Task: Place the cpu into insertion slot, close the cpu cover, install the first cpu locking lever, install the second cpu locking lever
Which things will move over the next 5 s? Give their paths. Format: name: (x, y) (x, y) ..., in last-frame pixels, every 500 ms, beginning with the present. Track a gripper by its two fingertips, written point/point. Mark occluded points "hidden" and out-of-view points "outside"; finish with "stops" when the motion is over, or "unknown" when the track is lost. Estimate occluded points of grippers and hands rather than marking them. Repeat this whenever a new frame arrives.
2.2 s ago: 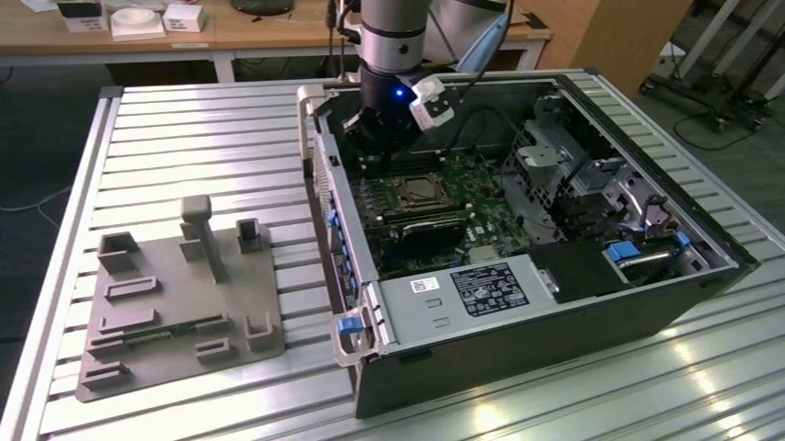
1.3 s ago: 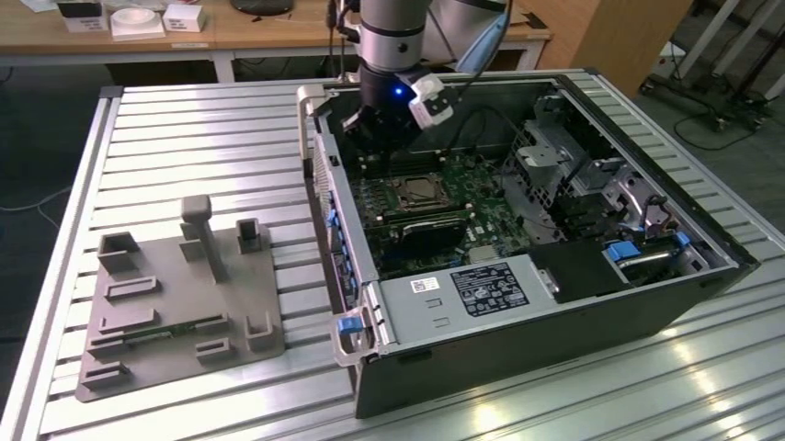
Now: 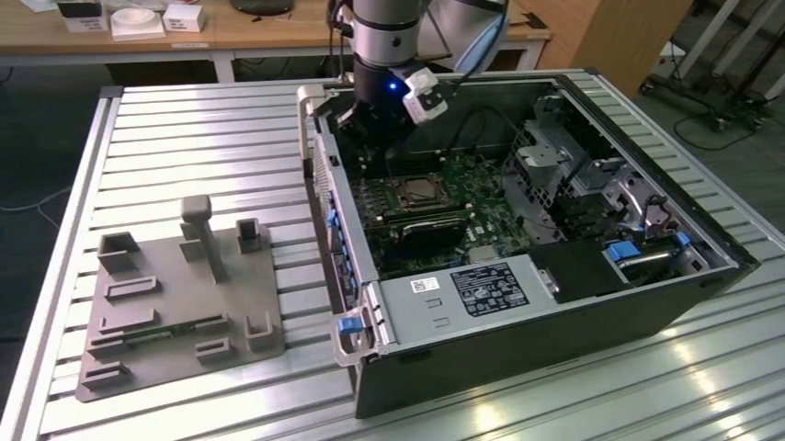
metal cpu locking lever: (388, 162) (388, 162) (388, 162) (388, 162) (389, 161) (390, 160) (392, 160) (401, 161) (412, 164) stops
gripper: (379, 167)/(379, 167) (378, 164)/(378, 164) (376, 160)/(376, 160) (375, 157)/(375, 157) (375, 156)/(375, 156) (378, 156)/(378, 156) (384, 155)/(384, 155) (393, 154)/(393, 154) (402, 154)/(402, 154) stops

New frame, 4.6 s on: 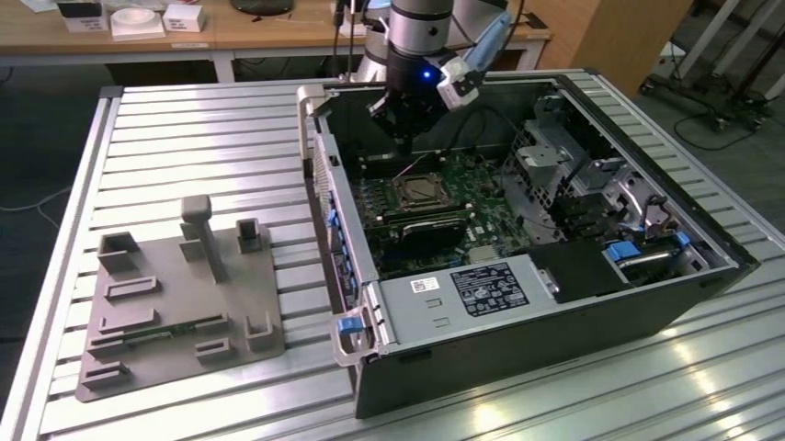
gripper: (404, 155)/(404, 155) (403, 152)/(403, 152) (402, 151)/(402, 151) (402, 153)/(402, 153) (401, 156)/(401, 156) (401, 161)/(401, 161) (400, 164)/(400, 164) stops

